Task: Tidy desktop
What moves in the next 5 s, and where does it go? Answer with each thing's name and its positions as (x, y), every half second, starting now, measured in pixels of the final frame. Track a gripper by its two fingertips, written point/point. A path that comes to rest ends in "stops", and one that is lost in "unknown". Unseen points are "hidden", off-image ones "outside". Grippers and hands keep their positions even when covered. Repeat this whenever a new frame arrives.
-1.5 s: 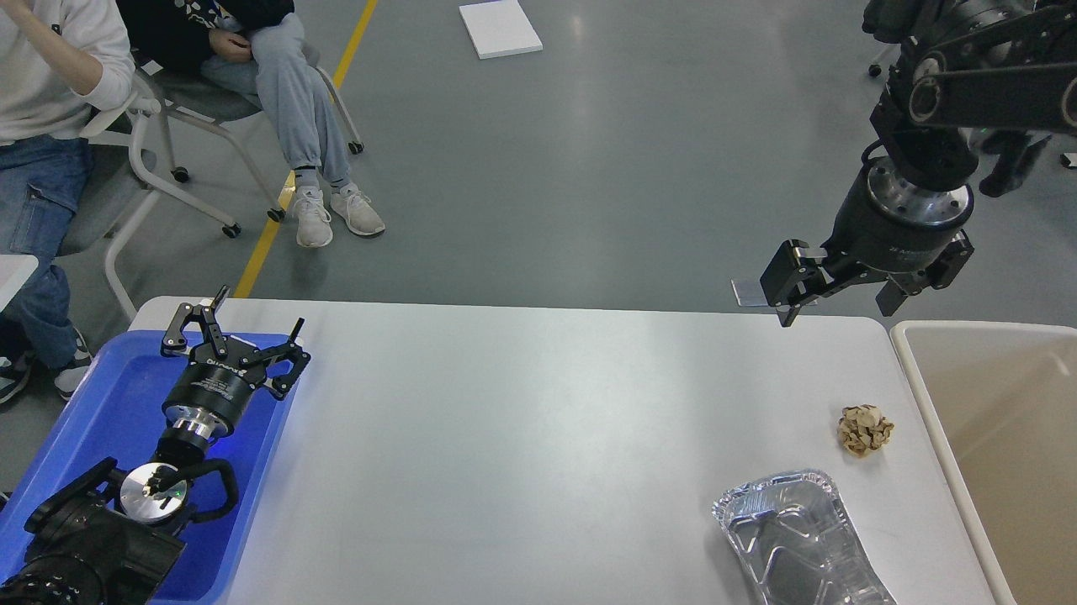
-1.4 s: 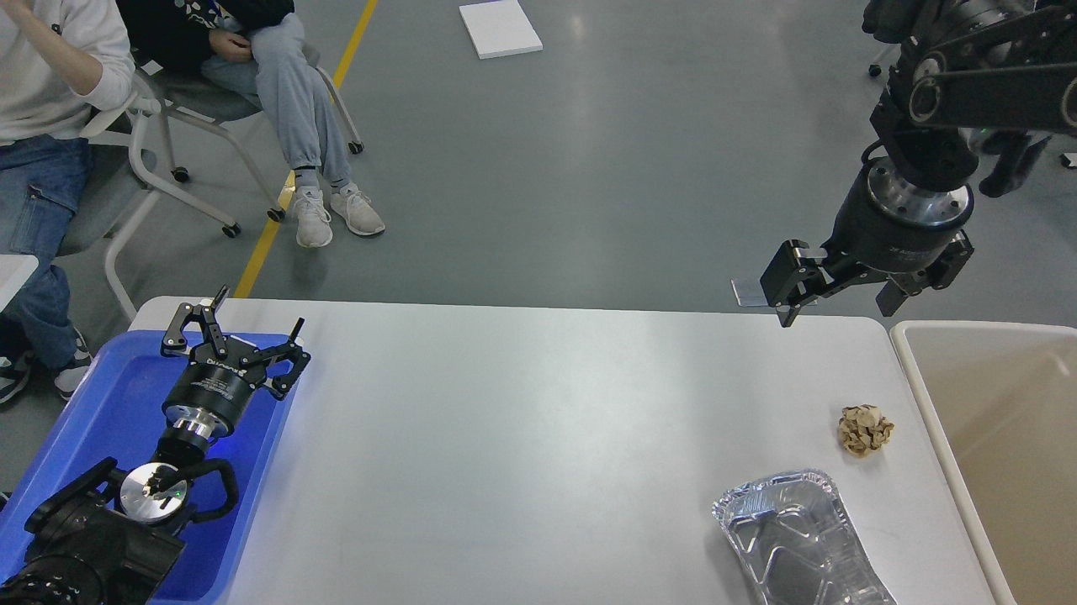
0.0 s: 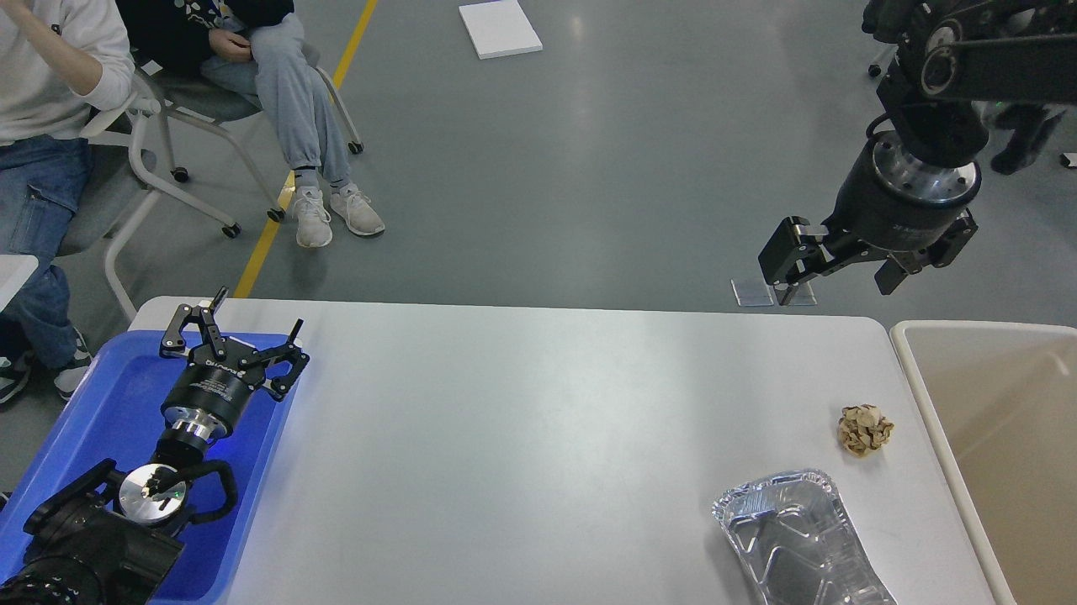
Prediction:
robot's right gripper: (766, 282)/(856, 277) (765, 284)/(855, 278) (794, 299)/(886, 295) (822, 318)/(916, 316) (836, 375)/(928, 375) (826, 407)/(914, 414) (810, 460)/(890, 477) (803, 474)/(877, 490) (805, 521)/(875, 518) (814, 544)/(884, 537) (802, 538)/(873, 553)

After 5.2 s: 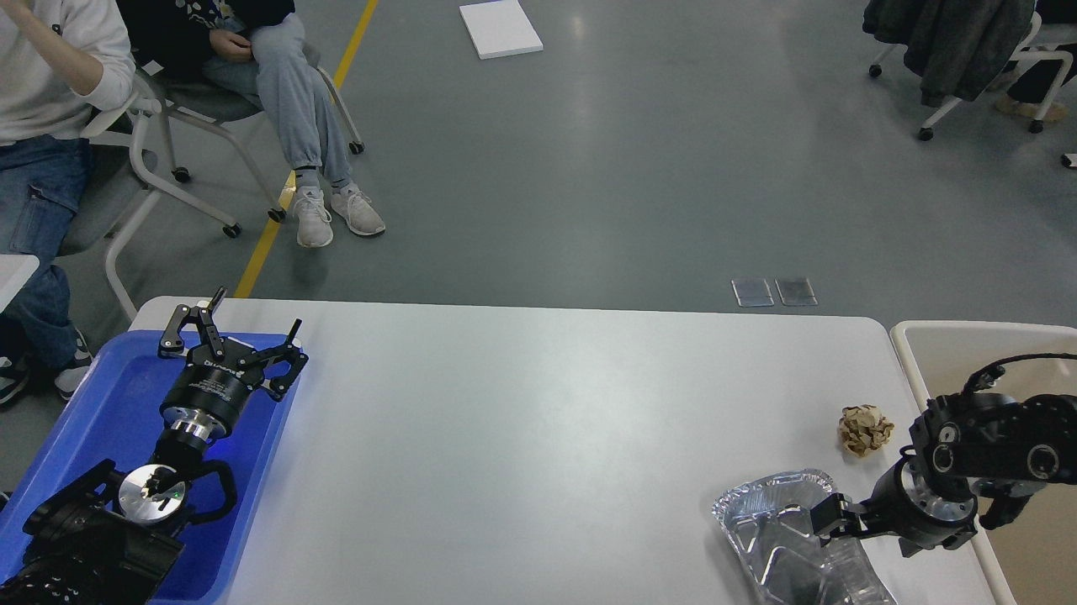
aluminum foil tray: (806, 556) (807, 557) (808, 558) (813, 559) (818, 559) (820, 556) (829, 529) (847, 473) (859, 410) (866, 363) (886, 348)
robot's right gripper: (810, 528)/(881, 540) (840, 547)/(908, 540) (816, 551)/(876, 544) (811, 555)/(867, 549) (837, 558)/(837, 558) (844, 554)/(844, 554) (847, 525)/(847, 525) (855, 453)/(855, 453) (873, 379)/(873, 379) (880, 324)/(880, 324) (891, 318)/(891, 318)

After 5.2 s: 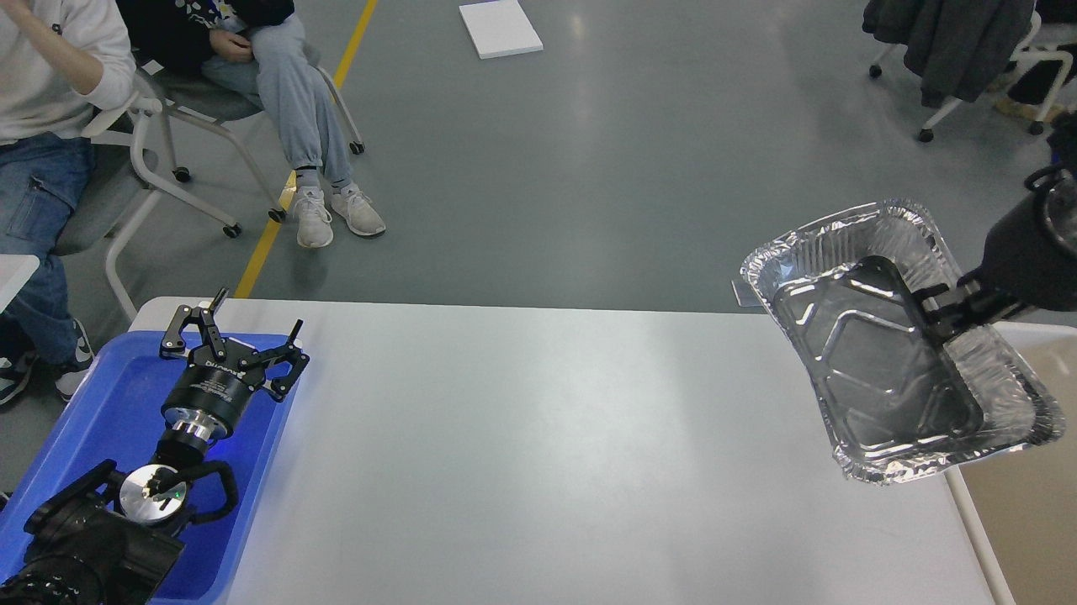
aluminum foil tray: (899, 346) (1020, 345) (1053, 388) (1075, 426) (1074, 434) (1068, 428) (1072, 428) (1075, 433) hidden hidden hidden
robot's right gripper: (913, 320)/(913, 320) (1043, 332)/(1043, 332) outside outside outside outside outside outside outside outside outside

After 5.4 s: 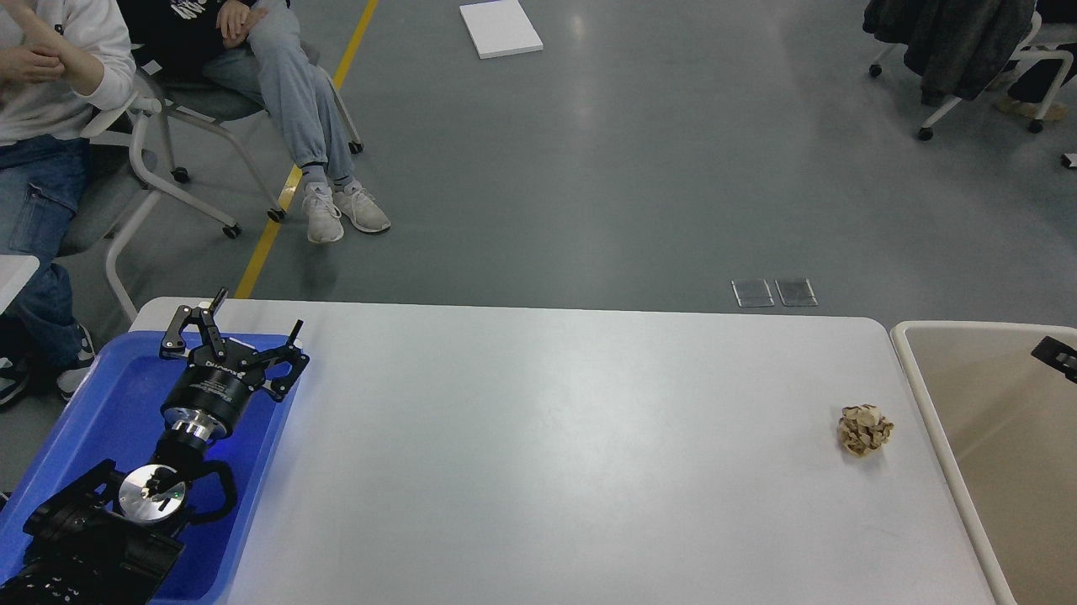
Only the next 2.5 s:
robot's right gripper: (1058, 338)/outside (974, 315)/(1058, 337) (871, 310)/(955, 316) (806, 331)/(893, 338) (805, 288)/(897, 294) (799, 291)/(891, 295)

